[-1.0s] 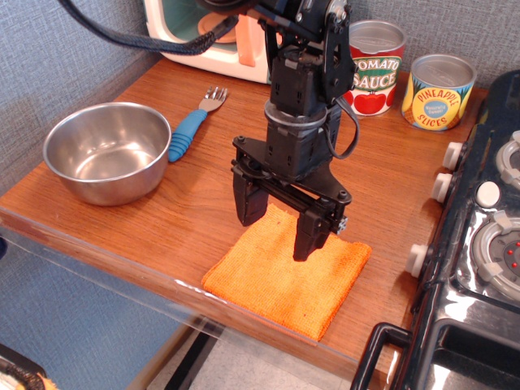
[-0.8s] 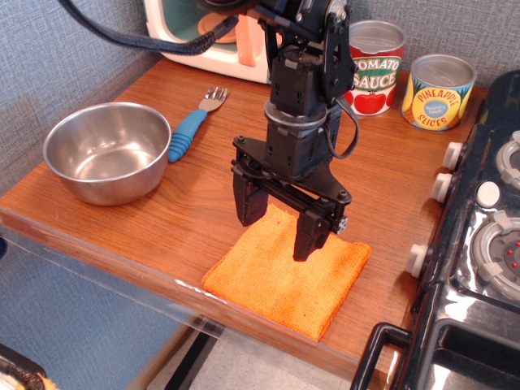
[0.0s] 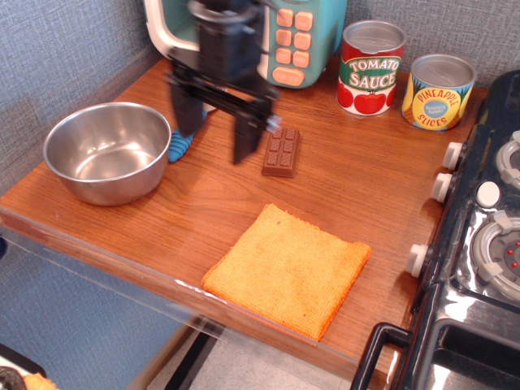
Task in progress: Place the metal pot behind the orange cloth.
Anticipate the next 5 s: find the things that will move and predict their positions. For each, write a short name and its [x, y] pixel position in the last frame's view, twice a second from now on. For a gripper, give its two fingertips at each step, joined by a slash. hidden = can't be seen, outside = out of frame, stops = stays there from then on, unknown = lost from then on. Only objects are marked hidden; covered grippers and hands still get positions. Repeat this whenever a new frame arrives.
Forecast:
metal pot: [108, 154] [108, 154] [108, 154] [105, 155] [88, 162] [214, 136] [348, 124] [360, 142] [373, 161] [355, 153] [353, 153]
black robot gripper: [187, 134]/[238, 162] [140, 142]/[188, 168] [119, 175]/[168, 198] [126, 179]/[153, 192] [129, 182]/[141, 189] [254, 154]/[265, 160] [388, 146]/[397, 153] [396, 170]/[405, 177] [403, 193]/[413, 202] [378, 188]/[391, 199] [366, 180]/[391, 206]

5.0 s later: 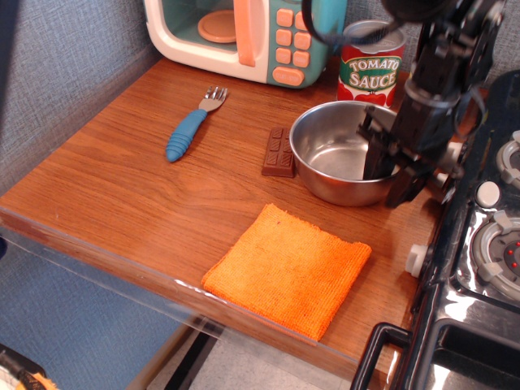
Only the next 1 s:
black robot gripper: [366, 180]/[391, 206] [313, 160]/[355, 184] [260, 139]/[319, 163]

